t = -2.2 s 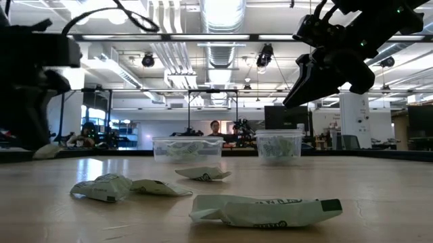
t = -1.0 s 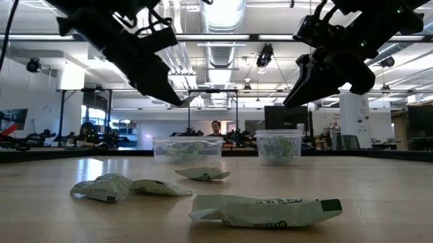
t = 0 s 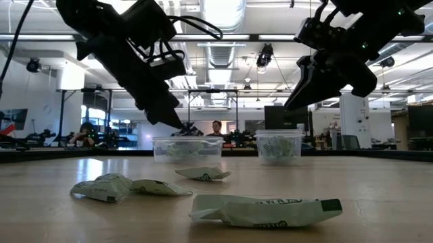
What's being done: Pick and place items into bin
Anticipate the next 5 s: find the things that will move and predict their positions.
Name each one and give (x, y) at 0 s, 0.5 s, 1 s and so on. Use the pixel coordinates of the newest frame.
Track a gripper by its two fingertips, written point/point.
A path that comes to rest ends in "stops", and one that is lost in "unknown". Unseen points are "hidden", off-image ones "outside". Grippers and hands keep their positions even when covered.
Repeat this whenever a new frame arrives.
pale green packet: (203, 173) (203, 173) (203, 173) (203, 173) (203, 173) (203, 173) (203, 172) (203, 170) (200, 164) (196, 156) (192, 148)
robot's left gripper: (178, 121)/(179, 123) (180, 123)/(181, 128) (186, 116)/(184, 120) (201, 135)/(194, 138) (219, 151)/(210, 155) (212, 160)/(202, 164) (210, 167)/(200, 173) (206, 176)/(205, 176) (215, 134)/(215, 134) (206, 111)/(206, 111) (193, 125)/(193, 125)
robot's right gripper: (288, 109)/(287, 108) (288, 109)/(287, 108) (288, 109)/(287, 108) (288, 109)/(287, 108) (289, 111)/(288, 109) (290, 112)/(289, 111) (291, 112)/(289, 111) (291, 113)/(290, 112) (291, 113)/(290, 112) (291, 113)/(289, 112) (293, 116)/(292, 115)

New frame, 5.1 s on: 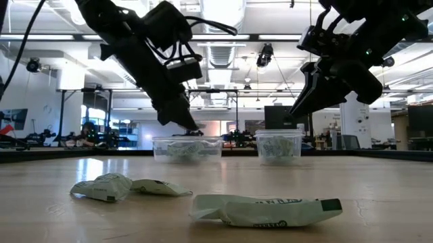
robot's left gripper: (192, 125)/(193, 125) (190, 123)/(191, 126) (193, 99)/(195, 102) (188, 61)/(187, 63) (188, 62)/(187, 65) (188, 64)/(187, 66) (188, 64)/(187, 66) (188, 64)/(187, 67) (187, 66)/(186, 68) (185, 70)/(184, 73) (184, 71)/(183, 74)
robot's right gripper: (293, 116)/(292, 115) (294, 117)/(292, 115) (296, 118)/(294, 117) (335, 91)/(327, 95) outside outside outside outside outside outside (348, 71)/(348, 71)

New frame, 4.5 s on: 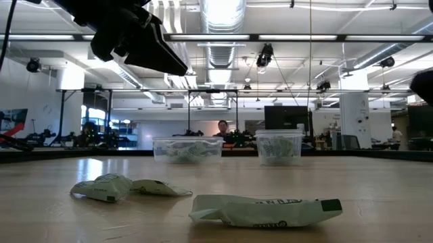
pale green packet: hidden (360, 70) (288, 99) (285, 117) (283, 135) (281, 145) stops
robot's right gripper: outside (348, 71)/(348, 71) (285, 98)/(285, 98) (277, 115)/(277, 115) (278, 118)/(279, 116) (289, 112)/(286, 108) (393, 83)/(376, 87) outside outside outside outside

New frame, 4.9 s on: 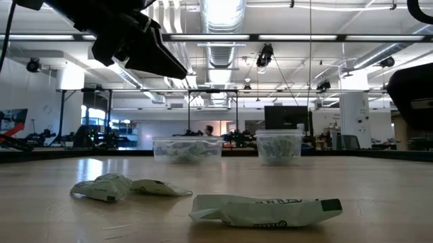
pale green packet: hidden hidden (301, 41) (292, 63) (281, 91) (273, 114) (275, 120) (276, 137) (277, 143) stops
robot's left gripper: (184, 73)/(184, 76) (185, 73)/(185, 75) (185, 72)/(185, 75) (185, 72)/(185, 75) (185, 72)/(185, 75) (185, 72)/(185, 75) (185, 72)/(185, 75) (185, 72)/(185, 75) (185, 76)/(183, 78) (173, 85)/(167, 83) (102, 94)/(80, 89)
robot's right gripper: outside outside (304, 45)/(304, 45) (273, 62)/(273, 62) (260, 97)/(260, 97) (265, 115)/(265, 115) (268, 121)/(268, 121) (270, 123)/(270, 123) (269, 117)/(268, 114) (297, 75)/(292, 76) (310, 58)/(304, 60)

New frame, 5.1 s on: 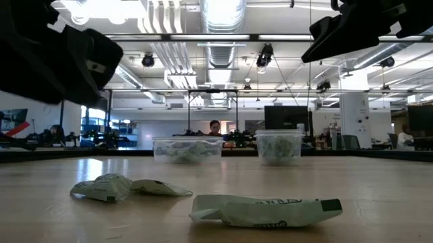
crumpled pale green packet: (102, 188) (102, 188) (99, 188) (123, 156) (154, 124) (199, 104) (199, 119) (195, 136) (193, 146) stops
robot's left gripper: (98, 105)/(72, 102) (127, 161)/(105, 167) (124, 183)/(100, 192) (119, 183)/(118, 183) (167, 121)/(167, 122) (202, 105)/(202, 106) (195, 116)/(195, 116) (188, 115)/(191, 119) (149, 106)/(146, 105) (65, 117)/(46, 112) (1, 161)/outside
robot's right gripper: (309, 60)/(304, 61) (310, 64)/(306, 65) (310, 64)/(306, 65) (310, 65)/(306, 66) (310, 65)/(306, 66) (309, 63)/(305, 64) (311, 67)/(307, 68) (312, 68)/(307, 69) (312, 72)/(308, 72) stops

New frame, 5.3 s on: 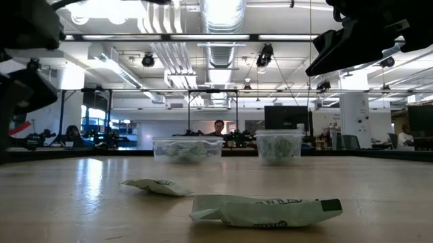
pale green packet: hidden hidden hidden (122, 111) (162, 114) (177, 125) (179, 138) (179, 146) stops
robot's left gripper: outside outside outside (114, 114)/(114, 114) (170, 111)/(170, 112) (184, 122)/(184, 122) (181, 121)/(183, 124) (184, 114)/(185, 119) (177, 109)/(175, 114) stops
robot's right gripper: (313, 74)/(308, 75) (313, 74)/(308, 75) (313, 74)/(308, 75) (309, 68)/(305, 70) (310, 71)/(306, 72) (310, 71)/(306, 72) (311, 74)/(307, 75) (328, 48)/(320, 52) (395, 56)/(368, 64) (359, 135)/(328, 136) (383, 161)/(306, 158)

